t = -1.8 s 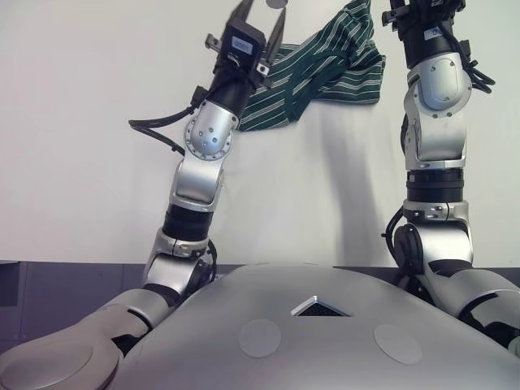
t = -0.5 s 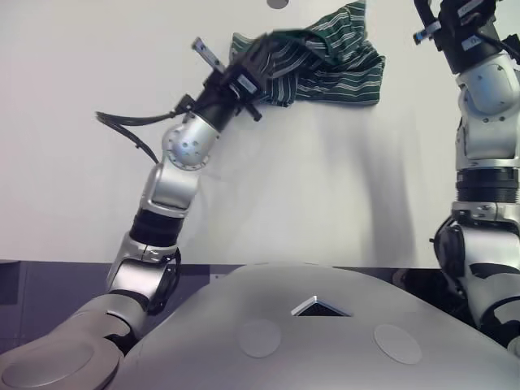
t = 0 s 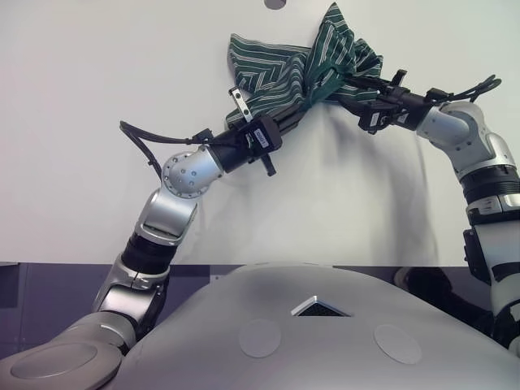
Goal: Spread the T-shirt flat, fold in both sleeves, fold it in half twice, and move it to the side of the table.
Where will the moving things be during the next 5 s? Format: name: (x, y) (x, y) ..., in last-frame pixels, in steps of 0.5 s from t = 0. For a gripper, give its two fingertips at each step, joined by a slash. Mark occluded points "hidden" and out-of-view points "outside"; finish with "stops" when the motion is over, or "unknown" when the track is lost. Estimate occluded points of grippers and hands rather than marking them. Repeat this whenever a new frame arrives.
green striped T-shirt: (302, 70) (302, 70) (302, 70) (311, 66) (320, 122) (304, 90) (295, 37) (302, 62) (312, 107) (322, 153) (300, 101)
left gripper: (304, 103)/(307, 108) (307, 101)/(309, 106) (307, 101)/(310, 106) (286, 57)/(288, 64) (269, 124)/(270, 130) (271, 112)/(272, 117) (278, 58)/(278, 63) (275, 55)/(276, 61) (266, 55)/(267, 60) (257, 55)/(258, 60) (243, 20)/(259, 33)
right gripper: (344, 79)/(339, 101) (353, 60)/(341, 86) (357, 52)/(347, 65) (401, 38)/(399, 43) (415, 124)/(416, 130) (348, 113)/(349, 119) (348, 65)/(348, 70) (367, 68)/(365, 78) (357, 73)/(352, 89) (348, 77)/(340, 101) (334, 25)/(326, 37)

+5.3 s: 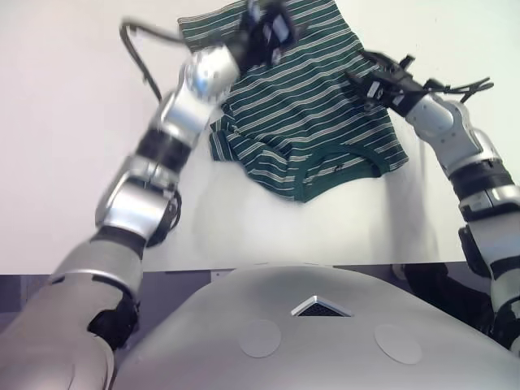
green striped T-shirt: (292, 96) (298, 108) (287, 110) (275, 112) (263, 114) (246, 111) (244, 110) (244, 110) (245, 110) (263, 114) (284, 119)
left gripper: (272, 2)/(309, 28) (236, 170)/(239, 198) (226, 149)/(235, 174) (216, 128)/(231, 150) (206, 107)/(227, 126) (208, 107)/(231, 125) (214, 105)/(236, 123) (219, 104)/(238, 122) (221, 104)/(240, 122) (223, 107)/(242, 125) (225, 110)/(245, 128)
right gripper: (358, 51)/(344, 71) (373, 67)/(357, 87) (361, 87)/(349, 106) (349, 106)/(341, 125) (336, 125)/(333, 145) (254, 103)/(250, 130) (272, 111)/(271, 135) (254, 133)/(257, 158) (268, 103)/(266, 118) (325, 112)/(323, 117) (374, 124)/(371, 139)

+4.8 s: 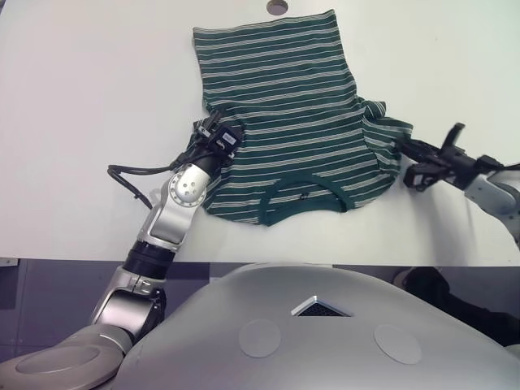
green striped T-shirt: (288, 120) (280, 119) (284, 118) (280, 110) (282, 109) (287, 110) (288, 110) (285, 110) stops
left gripper: (225, 110)/(245, 128) (221, 109)/(242, 126) (205, 101)/(229, 121) (167, 75)/(197, 89) (147, 98)/(177, 97) (175, 151)/(195, 145) (200, 158)/(206, 154) (186, 155)/(190, 151) (171, 132)/(176, 128) (230, 149)/(236, 149) (219, 71)/(235, 79)
right gripper: (396, 139)/(394, 145) (349, 103)/(344, 127) (336, 72)/(324, 101) (305, 68)/(297, 85) (331, 84)/(323, 104) (371, 71)/(353, 98) (370, 61)/(349, 89) (368, 61)/(346, 89) (389, 47)/(364, 73) (380, 42)/(357, 70) (418, 102)/(442, 115)

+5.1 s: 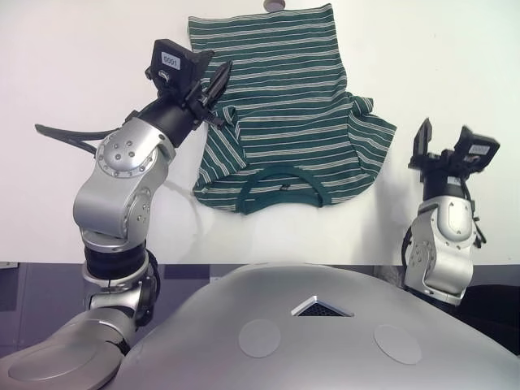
green striped T-shirt: (281, 110) (281, 110) (281, 110) (279, 109) (276, 107) (273, 106) (272, 108) (273, 111) (276, 115) (275, 145) (274, 120)
left gripper: (214, 51)/(232, 61) (211, 50)/(230, 58) (221, 62)/(238, 72) (213, 78)/(228, 91) (198, 99)/(209, 118) (183, 120)/(190, 146) (206, 155)/(203, 177) (227, 176)/(219, 191) (238, 194)/(236, 200) (210, 204)/(207, 209) (206, 122)/(204, 127)
right gripper: (427, 118)/(463, 127) (388, 120)/(395, 130) (389, 127)/(393, 131) (390, 135)/(390, 142) (390, 146)/(382, 159) (389, 157)/(374, 176) (359, 165)/(350, 186) (340, 170)/(337, 187) (342, 179)/(342, 186) (367, 183)/(368, 187) (357, 94)/(356, 100)

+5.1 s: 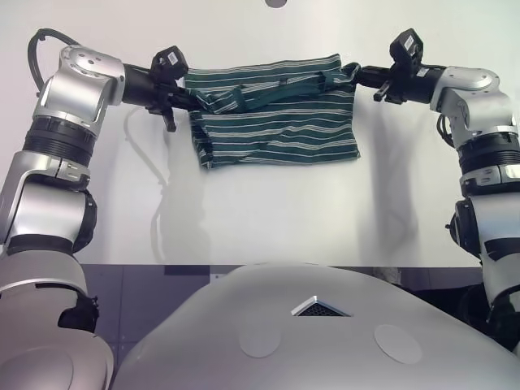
green striped T-shirt: (274, 112) (272, 108) (275, 104) (283, 100) (282, 95) (279, 91) (277, 88) (284, 92) (321, 118) (358, 145) (358, 145)
left gripper: (206, 101)/(205, 106) (203, 84)/(203, 89) (223, 65)/(229, 73) (280, 44)/(296, 57) (283, 55)/(292, 61) (264, 48)/(273, 49) (254, 48)/(266, 47) outside outside (282, 148)/(280, 175) (321, 177)/(313, 201)
right gripper: (353, 72)/(352, 78) (347, 59)/(343, 66) (349, 51)/(342, 61) (361, 53)/(353, 66) (357, 63)/(352, 71) (370, 56)/(366, 64) (339, 52)/(333, 66) (258, 96)/(251, 111) (298, 139)/(296, 154) (397, 133)/(396, 161) (427, 149)/(428, 175)

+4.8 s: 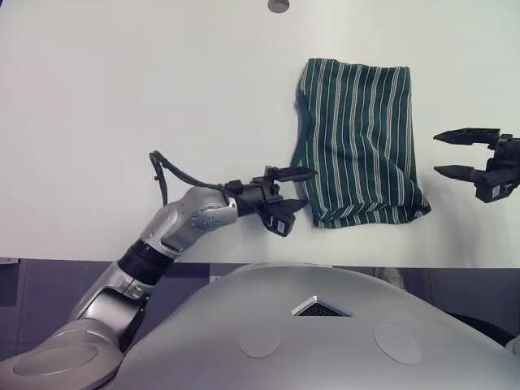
green striped T-shirt: (358, 145) (357, 145) (357, 145) (327, 164) (322, 192) (322, 177) (327, 160) (327, 160) (324, 159) (321, 159) (319, 159)
left gripper: (318, 172)/(309, 202) (325, 184)/(319, 199) (336, 198)/(332, 202) (282, 236)/(279, 240) (246, 202)/(243, 209) (302, 107)/(300, 115) (292, 97)/(290, 102) (289, 160)/(286, 183) (294, 172)/(287, 186) (288, 189)/(279, 202) (314, 204)/(304, 212)
right gripper: (433, 137)/(433, 168) (417, 166)/(421, 185) (405, 188)/(409, 193) (382, 204)/(384, 210) (385, 232)/(388, 239) (389, 175)/(389, 183) (382, 147)/(381, 154) (379, 149)/(378, 156) (375, 149)/(375, 156) (372, 149)/(371, 155) (371, 147)/(370, 154)

